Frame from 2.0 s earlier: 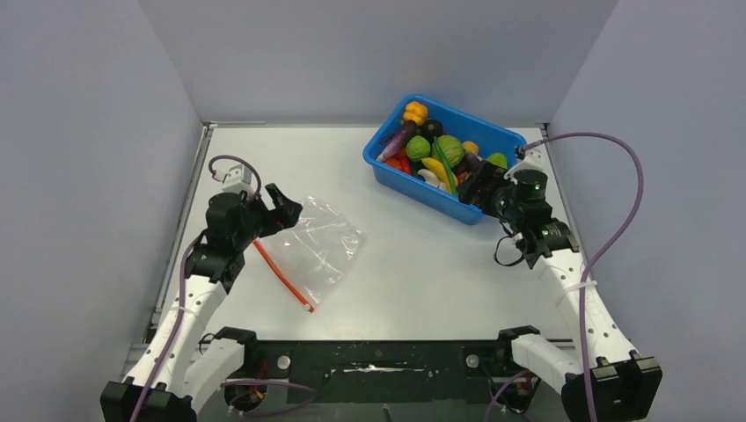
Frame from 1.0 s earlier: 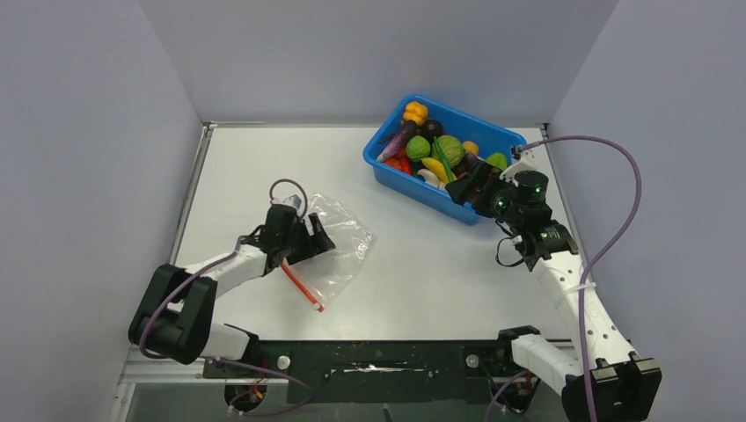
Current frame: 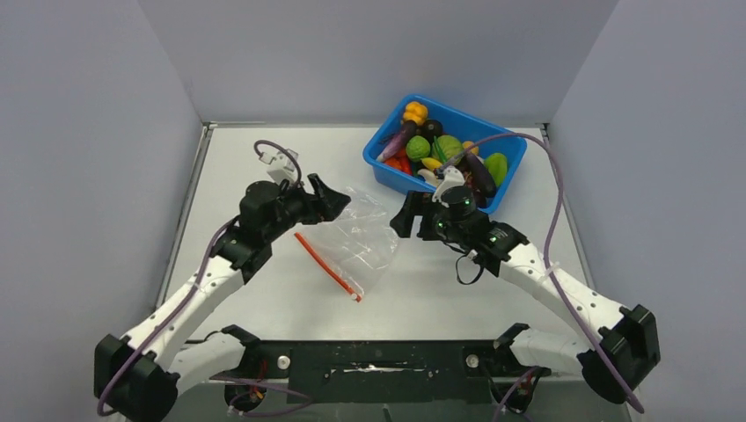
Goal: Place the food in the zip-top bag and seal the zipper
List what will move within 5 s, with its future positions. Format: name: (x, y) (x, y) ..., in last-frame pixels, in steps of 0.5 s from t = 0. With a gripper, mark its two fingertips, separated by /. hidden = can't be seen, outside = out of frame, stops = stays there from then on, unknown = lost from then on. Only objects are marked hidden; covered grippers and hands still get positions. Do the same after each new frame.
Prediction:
clear zip-top bag with orange zipper: (351, 241) (351, 241) (351, 241) (353, 239) (363, 225) (367, 212) (374, 214) (374, 225) (371, 225) (371, 228) (369, 232)
robot's left gripper: (328, 199)/(348, 197) (273, 196)/(299, 193) (221, 199)/(251, 192) (207, 206)/(236, 199) (228, 209)/(256, 203) (284, 212)/(302, 211) (322, 210)/(329, 209) (345, 211)/(348, 209) stops
robot's right gripper: (391, 223)/(418, 224) (359, 238)/(373, 233) (330, 254)/(337, 250) (335, 267)/(341, 263) (356, 254)/(356, 254) (367, 219)/(367, 219) (372, 210)/(372, 210) (370, 226)/(370, 226) (369, 226)/(369, 226) (366, 228)/(366, 228) (362, 229)/(362, 229)

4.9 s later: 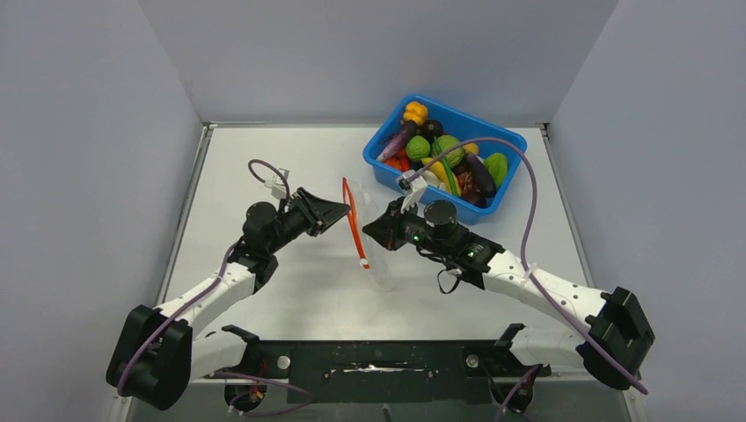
clear zip-top bag with orange zipper: (369, 232) (365, 228) (358, 218) (341, 212) (339, 215) (344, 220) (347, 219) (356, 215) (351, 217) (358, 221) (364, 216)
robot's left gripper: (348, 209)/(350, 206) (347, 209)/(348, 207) (342, 208)/(342, 208) (334, 182)/(334, 182) (341, 199)/(341, 199) (342, 206)/(342, 206) (343, 206)/(343, 206) (343, 197)/(343, 197) (347, 199)/(347, 199) (346, 201)/(346, 201) (337, 196)/(337, 196)
robot's right gripper: (363, 229)/(363, 229) (356, 233)/(356, 233) (361, 232)/(362, 232) (357, 204)/(375, 203) (343, 206)/(363, 207) (337, 210)/(359, 212) (349, 217)/(364, 217) (380, 209)/(385, 209) (358, 204)/(378, 205) (376, 198)/(378, 198) (404, 198)/(404, 198)

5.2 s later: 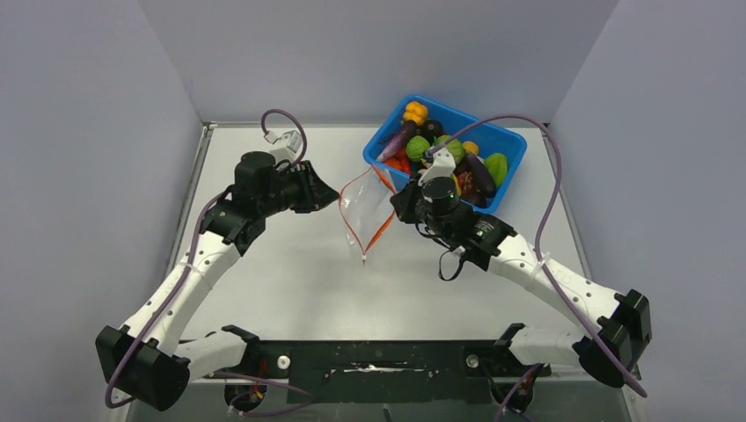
clear zip-top bag with orange zipper: (366, 213) (374, 210) (370, 202) (352, 202) (346, 214) (329, 216) (308, 215) (312, 215) stops
robot's left gripper: (334, 194)/(338, 194) (338, 200)/(350, 200) (350, 200)/(360, 200) (316, 177)/(316, 177) (312, 190)/(312, 190) (316, 201)/(316, 201) (302, 202)/(302, 202) (315, 205)/(315, 205) stops
robot's right gripper: (392, 199)/(392, 199) (379, 193)/(379, 193) (374, 187)/(374, 187) (397, 193)/(397, 193) (385, 210)/(386, 210) (363, 199)/(378, 196) (430, 172)/(453, 172) (482, 154)/(504, 155) (486, 175)/(503, 173) (478, 182)/(491, 180) (475, 180)/(486, 179)

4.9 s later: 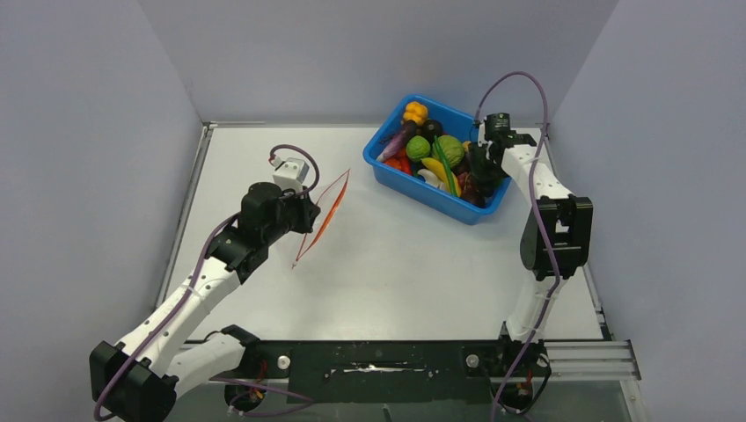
clear zip-top bag with orange zipper: (318, 218) (312, 210) (303, 190) (301, 188) (314, 198) (312, 201) (310, 203) (311, 206) (316, 210) (329, 209) (336, 204)
dark purple eggplant: (479, 174) (477, 163) (456, 159) (388, 188) (360, 201) (353, 220) (357, 232) (353, 228) (349, 231) (352, 219) (349, 201)
robot's left gripper: (319, 208)/(319, 208) (315, 201)/(315, 201) (306, 182)/(306, 182) (309, 182)/(309, 182) (320, 198)/(320, 198) (316, 200)/(316, 200) (318, 203)/(318, 203) (318, 206)/(318, 206) (323, 209)/(323, 209) (332, 211)/(332, 211) (344, 212)/(344, 212)
robot's right gripper: (476, 181)/(487, 179) (476, 169)/(488, 168) (455, 171)/(468, 171) (397, 203)/(406, 201) (367, 211)/(375, 213) (361, 226)/(369, 228) (363, 238)/(371, 240) (365, 236)/(373, 237) (357, 238)/(365, 240) (360, 225)/(368, 228) (357, 210)/(364, 213)

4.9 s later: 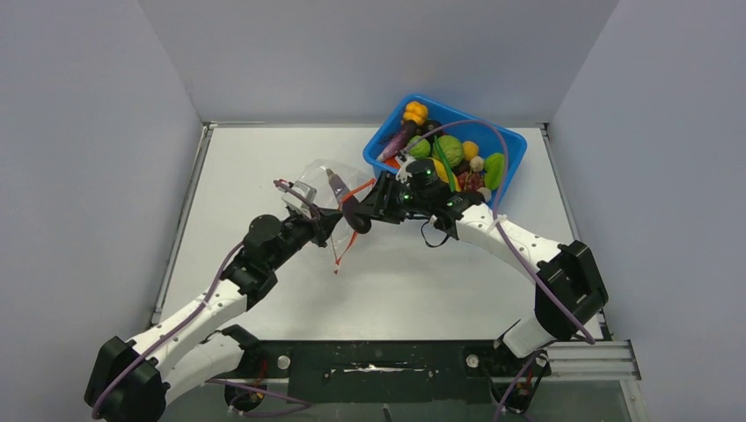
clear zip-top bag with orange zipper: (336, 205) (335, 198) (339, 224) (334, 233) (332, 235) (327, 237) (325, 241) stops
dark purple eggplant: (349, 203) (351, 187) (348, 228) (338, 243) (333, 241) (327, 236) stops
robot's left gripper: (343, 213)/(343, 213) (346, 208)/(346, 208) (343, 206)/(343, 206) (339, 208)/(339, 208) (336, 214)/(336, 214) (326, 217)/(326, 217) (323, 223)/(323, 223) stops
robot's right gripper: (356, 211)/(364, 214) (357, 195)/(364, 199) (350, 199)/(367, 207) (374, 194)/(392, 196) (445, 164)/(457, 165) (456, 167)/(466, 166) (453, 160)/(463, 160) (444, 168)/(452, 168) stops

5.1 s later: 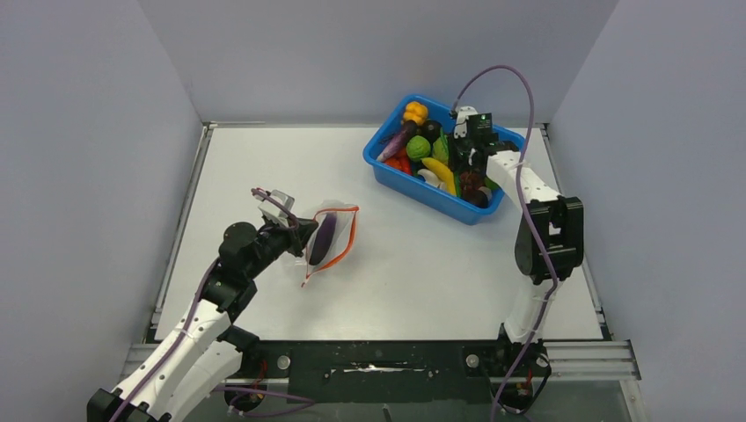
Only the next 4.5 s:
clear zip-top bag with orange zipper: (322, 242) (323, 241) (328, 239) (337, 238) (345, 245) (349, 250) (350, 251) (350, 251) (349, 251) (338, 244)
dark purple eggplant: (323, 239) (324, 238) (332, 236) (340, 237) (348, 249) (352, 257) (353, 259) (347, 258) (337, 255) (339, 245)
long green chili pepper: (451, 161) (438, 148) (416, 150) (378, 191) (350, 239) (346, 250) (346, 258) (344, 259) (343, 257) (335, 254)
robot's left gripper: (317, 222)/(317, 222) (321, 223)/(321, 223) (324, 219)/(324, 219) (331, 217)/(331, 217) (339, 225)/(339, 225) (344, 230)/(344, 230) (345, 230)/(345, 230) (346, 230)/(346, 230) (344, 229)/(344, 229) (332, 223)/(332, 223)
robot's right gripper: (448, 165)/(452, 164) (435, 148)/(439, 147) (420, 154)/(423, 151) (374, 202)/(375, 196) (351, 242)/(349, 236) (354, 249)/(353, 243) (361, 252)/(359, 247) (363, 249)/(362, 243) (365, 255)/(360, 234) (366, 223)/(375, 198)

